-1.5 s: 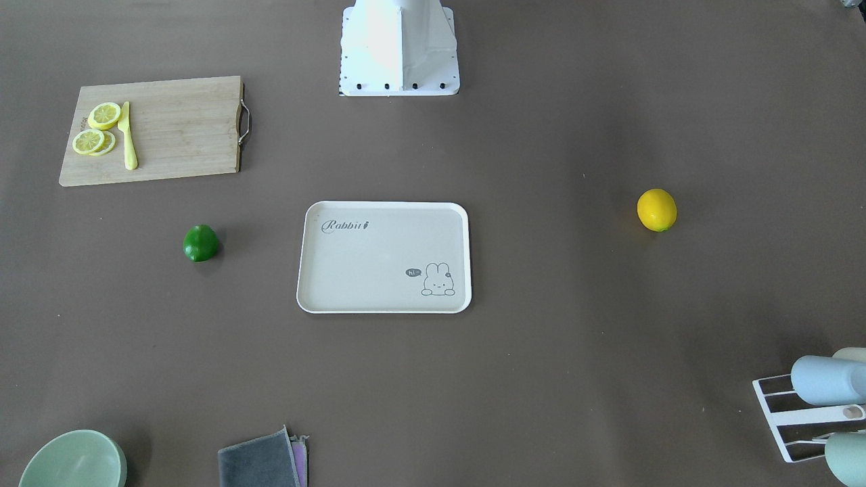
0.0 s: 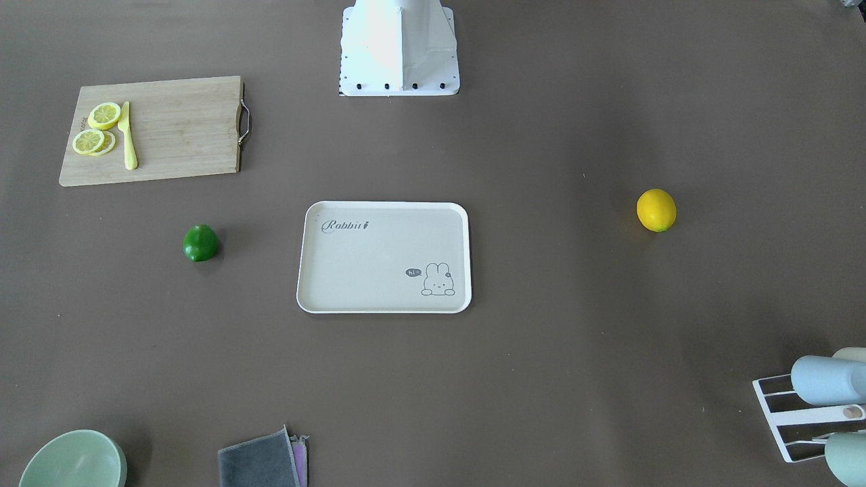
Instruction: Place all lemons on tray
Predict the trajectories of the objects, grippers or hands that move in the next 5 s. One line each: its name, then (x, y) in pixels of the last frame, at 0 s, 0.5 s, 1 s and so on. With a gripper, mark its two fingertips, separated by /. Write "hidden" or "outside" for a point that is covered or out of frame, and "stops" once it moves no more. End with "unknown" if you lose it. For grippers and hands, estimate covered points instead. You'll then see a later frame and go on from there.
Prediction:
robot's left gripper: outside outside outside outside outside outside (854, 223)/(806, 219) (830, 226)/(783, 222) (787, 231)/(741, 226) (765, 238)/(719, 232) (760, 238)/(714, 232)
robot's right gripper: outside outside outside outside outside outside (76, 204)/(21, 217) (165, 215)/(111, 230) (214, 223)/(163, 235) (221, 239)/(171, 248) (222, 244)/(177, 252)

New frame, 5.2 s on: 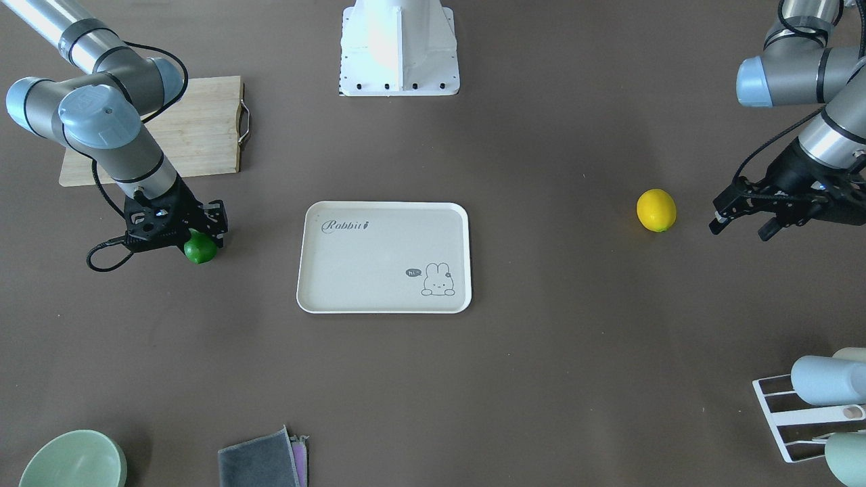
green lime: (200, 246) (201, 241) (202, 237) (208, 234) (218, 233) (228, 232) (251, 233) (281, 237) (310, 239) (327, 238) (332, 241)
yellow lemon: (656, 210) (656, 210) (656, 210) (656, 210) (655, 211) (654, 212) (614, 222) (555, 236) (498, 251) (460, 264) (445, 255)
robot's left gripper: (759, 238)/(713, 231) (730, 235)/(686, 229) (698, 230)/(655, 224) (698, 217)/(656, 211) (687, 215)/(645, 210) (671, 216)/(631, 212) (664, 211)/(634, 206) (613, 232)/(581, 226) (506, 253)/(471, 249) (473, 265)/(438, 262) (443, 249)/(409, 246)
robot's right gripper: (221, 246)/(191, 252) (226, 236)/(196, 244) (226, 234)/(194, 242) (230, 233)/(198, 241) (236, 232)/(204, 241) (252, 231)/(220, 239) (272, 226)/(240, 234) (300, 221)/(268, 228) (333, 240)/(302, 246) (349, 239)/(318, 245) (352, 239)/(322, 244)

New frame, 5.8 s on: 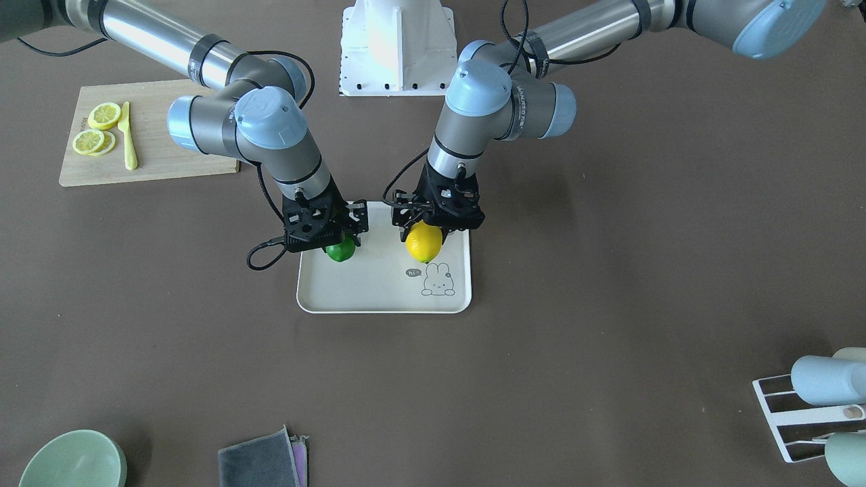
robot's left gripper: (437, 243)/(404, 240) (443, 244)/(398, 240) (450, 250)/(403, 244) (523, 263)/(471, 251) (667, 293)/(610, 285) (807, 288)/(743, 279) outside/(855, 223) outside outside stops
robot's right gripper: (359, 246)/(331, 252) (370, 245)/(325, 253) (363, 256)/(314, 266) (294, 276)/(240, 289) (189, 286)/(131, 295) (89, 288)/(27, 293) outside outside stops

